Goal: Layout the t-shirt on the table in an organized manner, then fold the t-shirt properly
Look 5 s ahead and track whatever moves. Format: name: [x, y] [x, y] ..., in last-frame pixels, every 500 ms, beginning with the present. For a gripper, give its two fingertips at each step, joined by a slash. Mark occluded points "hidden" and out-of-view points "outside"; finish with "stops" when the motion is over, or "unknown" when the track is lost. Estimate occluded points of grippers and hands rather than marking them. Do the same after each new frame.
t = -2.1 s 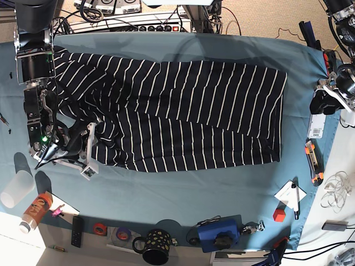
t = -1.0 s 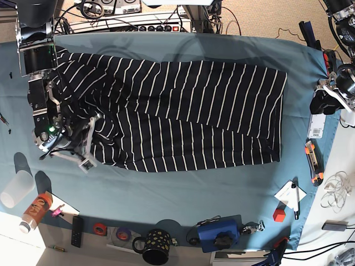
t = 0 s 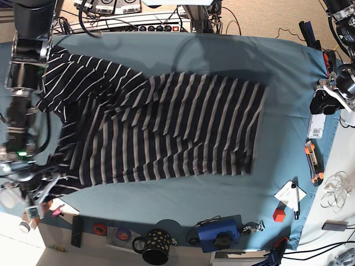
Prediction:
black striped t-shirt: [151, 124] [153, 124] [154, 123] [156, 123] [156, 123] [160, 129] [162, 131] [159, 129] [155, 121] [153, 116] [150, 110]
robot's left gripper: [327, 115]/[315, 115] [305, 144]/[292, 141] [269, 186]/[256, 184] [258, 179]/[244, 177] [248, 176]/[241, 174] [261, 206]/[260, 206] [265, 197]/[264, 197] [270, 192]/[270, 192] [264, 169]/[263, 169] [274, 175]/[274, 175] [281, 155]/[281, 155]
robot's right gripper: [45, 195]/[44, 195] [71, 173]/[70, 173] [75, 171]/[74, 171] [74, 163]/[74, 163] [74, 163]/[74, 163] [75, 174]/[74, 175] [84, 170]/[83, 170] [80, 157]/[79, 157] [63, 130]/[62, 130] [40, 120]/[39, 120] [48, 99]/[47, 99]

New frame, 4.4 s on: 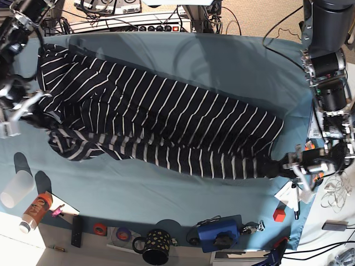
black striped t-shirt: [153, 117] [151, 111] [148, 105] [145, 103] [145, 103] [145, 103] [145, 103] [145, 103] [145, 103] [144, 103] [142, 102]
robot's left gripper: [267, 175]/[267, 176] [282, 161]/[282, 161] [271, 150]/[271, 150] [267, 146]/[265, 146] [282, 168]/[277, 169] [320, 180]/[316, 180] [318, 177]/[313, 177] [288, 158]/[283, 158] [253, 126]/[247, 123] [242, 124]/[234, 122] [237, 122]/[236, 121]
robot's right gripper: [46, 120]/[46, 120] [47, 102]/[46, 102] [51, 85]/[50, 85] [45, 79]/[44, 79] [42, 92]/[36, 94] [50, 110]/[44, 112] [58, 98]/[52, 97] [31, 101]/[27, 99] [31, 99]/[27, 97] stops

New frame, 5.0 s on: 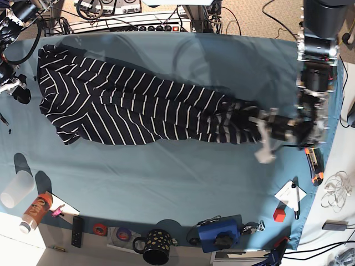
black striped t-shirt: [142, 102] [147, 103] [152, 105] [153, 105] [141, 104] stops
robot's left gripper: [237, 122]/[236, 121] [290, 146]/[289, 146] [284, 160]/[282, 159] [240, 128]/[238, 126] [184, 125]/[182, 123] [152, 124]/[150, 122] [141, 147]/[129, 132] [200, 163]/[186, 156] [188, 109]/[176, 102] [185, 134]/[173, 127] [179, 138]/[167, 132]
robot's right gripper: [32, 98]/[28, 96] [32, 100]/[28, 98] [31, 101]/[27, 99] [31, 102]/[27, 100] [30, 104]/[27, 102] stops

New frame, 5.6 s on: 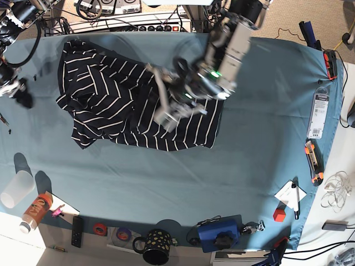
black striped t-shirt: [140, 104] [140, 104] [141, 104] [141, 108] [97, 118] [106, 119] [115, 120] [121, 120] [121, 116] stops
robot's left gripper: [160, 109]/[149, 101] [138, 104]/[127, 95] [138, 104]/[128, 94] [136, 111]/[125, 100] [140, 109]/[139, 109] [199, 126]/[199, 126] [234, 129]/[233, 129] stops
robot's right gripper: [35, 103]/[30, 101] [45, 98]/[39, 96] [88, 90]/[83, 89] [106, 94]/[104, 94] [42, 129]/[41, 129] [64, 141]/[62, 141] [112, 124]/[110, 125] [130, 113]/[122, 119] [153, 118]/[145, 125] [132, 120]/[124, 127] [122, 123]/[113, 129]

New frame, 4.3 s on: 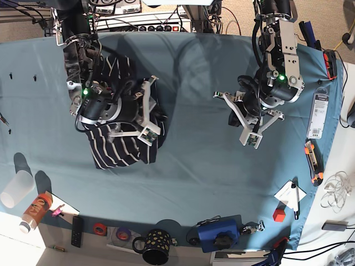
robot's left gripper: [232, 126]/[232, 126] [232, 127]/[232, 127] [230, 127]/[229, 127] [229, 127]/[229, 127] [216, 133]/[216, 133] [140, 150]/[140, 149] [125, 155]/[124, 154] [172, 157]/[171, 157] [172, 171]/[172, 171] [199, 146]/[199, 146] [244, 142]/[243, 142]
robot's right gripper: [155, 108]/[149, 117] [128, 131]/[119, 137] [130, 133]/[119, 141] [141, 147]/[125, 159] [94, 143]/[80, 146] [93, 109]/[82, 111] [95, 102]/[83, 104] [93, 105]/[81, 107] [124, 115]/[114, 120] [108, 129]/[97, 134] [55, 126]/[54, 126]

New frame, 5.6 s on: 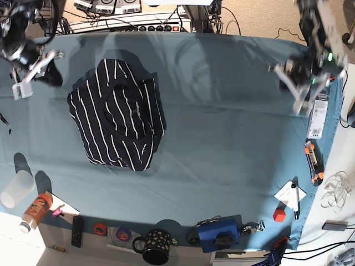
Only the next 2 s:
robot's left gripper: [284, 89]/[284, 89] [307, 35]/[306, 35] outside outside [265, 3]/[265, 3]
robot's right gripper: [63, 78]/[62, 78] [70, 36]/[70, 36] outside outside [120, 12]/[119, 12]

